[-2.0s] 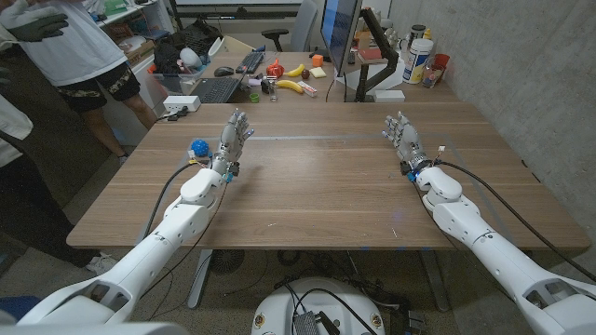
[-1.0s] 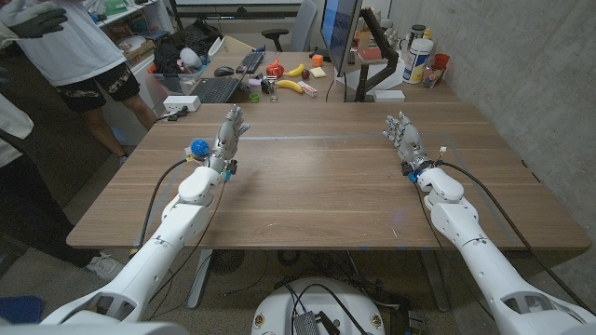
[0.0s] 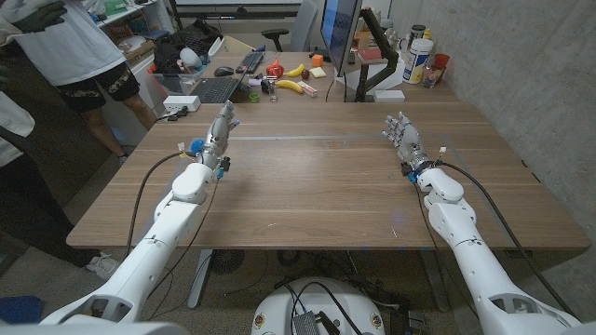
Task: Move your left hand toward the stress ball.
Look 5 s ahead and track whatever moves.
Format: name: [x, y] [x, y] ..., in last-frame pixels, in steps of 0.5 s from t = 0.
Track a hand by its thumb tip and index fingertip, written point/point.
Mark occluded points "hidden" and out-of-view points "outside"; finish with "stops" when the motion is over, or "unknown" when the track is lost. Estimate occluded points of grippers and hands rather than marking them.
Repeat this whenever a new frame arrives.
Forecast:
left robot hand: [239, 122]/[230, 101] [235, 120]/[227, 98] [231, 117]/[224, 96] [229, 115]/[222, 94] [226, 113]/[221, 93] [223, 113]/[218, 92] [219, 111]/[214, 90] [213, 109]/[210, 89] [209, 100]/[205, 86] [206, 92]/[202, 84] [204, 90]/[200, 81]

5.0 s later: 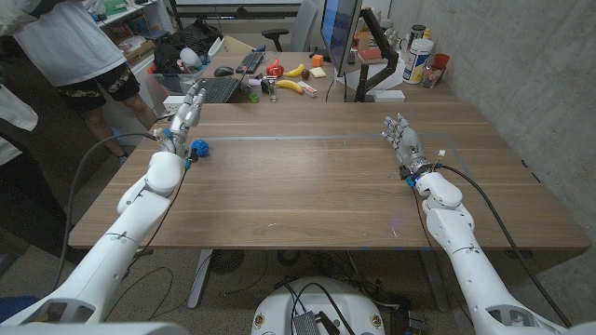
left robot hand: [204, 90]/[200, 81] [202, 90]/[197, 81] [200, 92]/[194, 81] [198, 96]/[190, 83] [197, 100]/[187, 86] [195, 104]/[185, 89] [194, 108]/[185, 92] [194, 111]/[187, 94] [195, 114]/[188, 96] [195, 115]/[189, 99] [196, 117]/[189, 101]

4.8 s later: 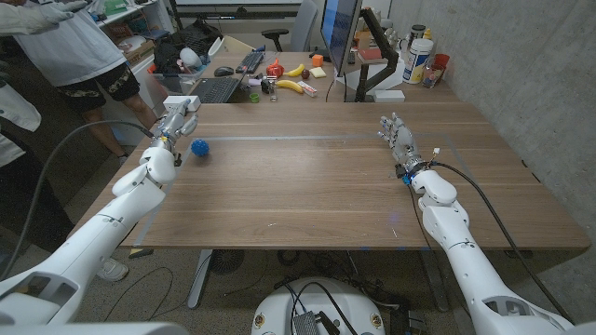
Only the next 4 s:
left robot hand: [196, 116]/[189, 100] [197, 118]/[188, 102] [196, 120]/[187, 104] [196, 121]/[188, 106] [196, 123]/[189, 107] [197, 125]/[190, 110] [197, 127]/[191, 112] [197, 129]/[192, 114] [197, 131]/[192, 117]
right robot hand: [378, 133]/[382, 117] [378, 131]/[382, 115] [378, 130]/[382, 114] [380, 128]/[384, 111] [381, 126]/[386, 109] [381, 125]/[386, 108] stops
gloved human hand: [68, 1]/[88, 3] [71, 2]/[90, 5] [72, 3]/[91, 6] [73, 3]/[93, 9] [74, 5]/[94, 10] [75, 7]/[95, 12] [76, 9]/[97, 15] [78, 11]/[99, 17] [79, 12]/[101, 19]

